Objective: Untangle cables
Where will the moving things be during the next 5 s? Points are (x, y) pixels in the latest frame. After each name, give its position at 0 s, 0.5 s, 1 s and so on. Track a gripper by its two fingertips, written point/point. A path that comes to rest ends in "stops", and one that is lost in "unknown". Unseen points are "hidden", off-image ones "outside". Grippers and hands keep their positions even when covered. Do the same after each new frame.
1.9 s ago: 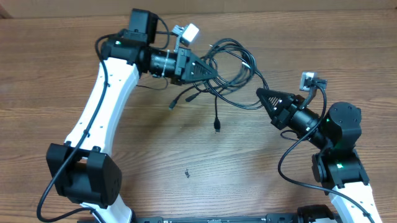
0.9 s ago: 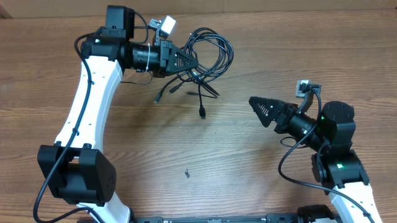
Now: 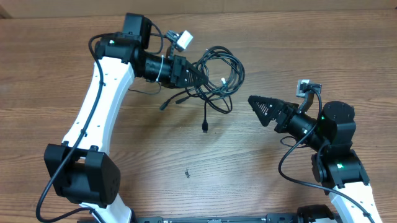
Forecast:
tangled black cables: (216, 81) (225, 82) (238, 89) (243, 82) (234, 79) (225, 76) (224, 86) (223, 91) stops
robot's left gripper: (208, 80)/(208, 80) (215, 81)/(215, 81) (229, 89)/(229, 89) (233, 81)/(233, 81) (223, 71)/(223, 71) (211, 65)/(211, 65) (219, 89)/(219, 89) (216, 91)/(216, 91) stops
robot's right gripper: (251, 99)/(266, 101) (252, 98)/(267, 101) (256, 98)/(264, 100) (260, 99)/(260, 99) (260, 99)/(260, 99) (257, 98)/(263, 100) (251, 97)/(267, 101) (249, 97)/(264, 104) stops

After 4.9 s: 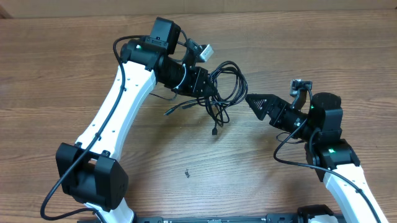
tangled black cables: (222, 92) (220, 98) (220, 98) (225, 101) (228, 100) (228, 99) (231, 100) (237, 101) (243, 102) (239, 103) (230, 89)
robot's left gripper: (215, 92)/(215, 92) (213, 97)/(214, 97) (213, 97)/(214, 97) (225, 104)/(225, 104) (221, 100)/(221, 100) (222, 100)/(222, 101) (221, 100)/(221, 100) (227, 97)/(227, 97) (236, 103)/(237, 103) (226, 100)/(226, 100) (221, 89)/(221, 89)
robot's right gripper: (248, 97)/(264, 105) (248, 98)/(264, 105) (248, 98)/(264, 105) (248, 97)/(264, 105) (250, 99)/(267, 108) (245, 104)/(260, 112) (245, 106)/(259, 113) (250, 108)/(259, 111) (254, 109)/(255, 110) (255, 111)/(255, 111) (252, 105)/(257, 108)

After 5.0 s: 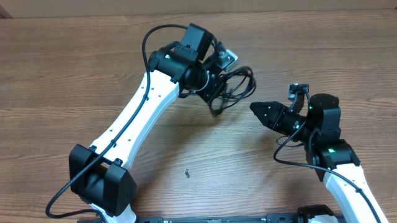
tangled black cables: (230, 89) (251, 91) (259, 93) (253, 93) (250, 93) (252, 94) (253, 95) (234, 91) (224, 95) (233, 109) (231, 112)
robot's left gripper: (221, 89)/(221, 89) (248, 92)/(248, 92) (252, 100)/(252, 100) (251, 101)/(251, 101) (203, 85)/(203, 85) (247, 102)/(247, 102) (247, 102)/(248, 102) (202, 82)/(202, 82) (215, 97)/(215, 97) (237, 101)/(237, 101) (219, 106)/(219, 106)
robot's right gripper: (252, 105)/(257, 108) (248, 106)/(250, 110) (251, 105)/(252, 108) (252, 106)/(252, 106) (255, 105)/(255, 105) (253, 100)/(258, 110) (256, 105)/(256, 105) (256, 106)/(256, 106) (254, 102)/(258, 110) (254, 102)/(258, 110) (260, 104)/(266, 111)

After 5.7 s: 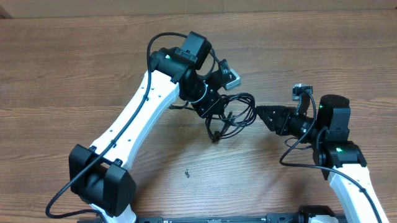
tangled black cables: (230, 116) (230, 117) (230, 118) (242, 113) (247, 110) (241, 114) (229, 120) (219, 121) (218, 121) (232, 115) (236, 114)
robot's left gripper: (222, 111)/(222, 111) (221, 112)/(221, 112) (223, 113)/(223, 114) (235, 99)/(235, 99) (242, 104)/(242, 105) (233, 107)/(233, 107) (217, 133)/(217, 133) (210, 129)/(210, 129) (205, 121)/(205, 121) (215, 121)/(215, 121) (222, 112)/(222, 112)
robot's right gripper: (257, 109)/(264, 109) (255, 110)/(261, 109) (255, 109)/(262, 109) (255, 109)/(262, 108) (258, 109)/(259, 109) (259, 112)/(259, 112) (255, 115)/(255, 115) (271, 92)/(271, 92) (271, 99)/(291, 105) (260, 100)/(276, 102) (258, 107)/(275, 109)

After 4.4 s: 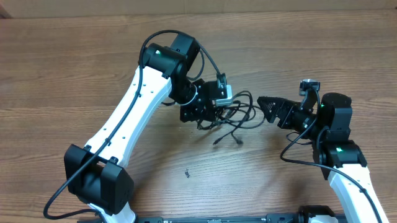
tangled black cables: (230, 115) (237, 116) (234, 108) (229, 110) (233, 112) (238, 114) (243, 121) (240, 131) (224, 135) (210, 130) (219, 109)
robot's left gripper: (214, 119)/(214, 119) (220, 116)/(220, 116) (220, 98)/(220, 98) (215, 106)/(215, 106) (220, 106)/(220, 106) (227, 113)/(227, 113) (245, 133)/(245, 133) (246, 141)/(246, 141) (218, 157)/(218, 158) (203, 138)/(204, 138) (213, 122)/(213, 122)
robot's right gripper: (260, 100)/(276, 102) (259, 105)/(276, 107) (258, 108)/(275, 110) (257, 105)/(272, 105) (256, 104)/(272, 103) (256, 104)/(272, 104) (260, 98)/(278, 98) (262, 98)/(280, 98) (290, 89)/(312, 96) (301, 95)/(326, 105) (275, 107)/(301, 114)

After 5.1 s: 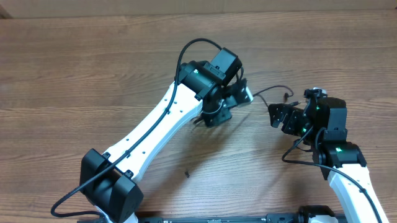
tangled black cables: (222, 104) (226, 99) (202, 107) stops
robot's left gripper: (217, 115)/(217, 116) (227, 96)/(230, 103) (226, 95)/(232, 107) (169, 68)/(198, 81) (155, 70)/(184, 76) stops
robot's right gripper: (271, 108)/(296, 114) (260, 111)/(282, 116) (259, 111)/(282, 115) (256, 109)/(277, 114) (231, 109)/(247, 120) (215, 112)/(231, 121) (215, 112)/(231, 121) (216, 111)/(232, 121) (208, 114)/(225, 126) (209, 114)/(225, 127) (208, 111)/(219, 120)

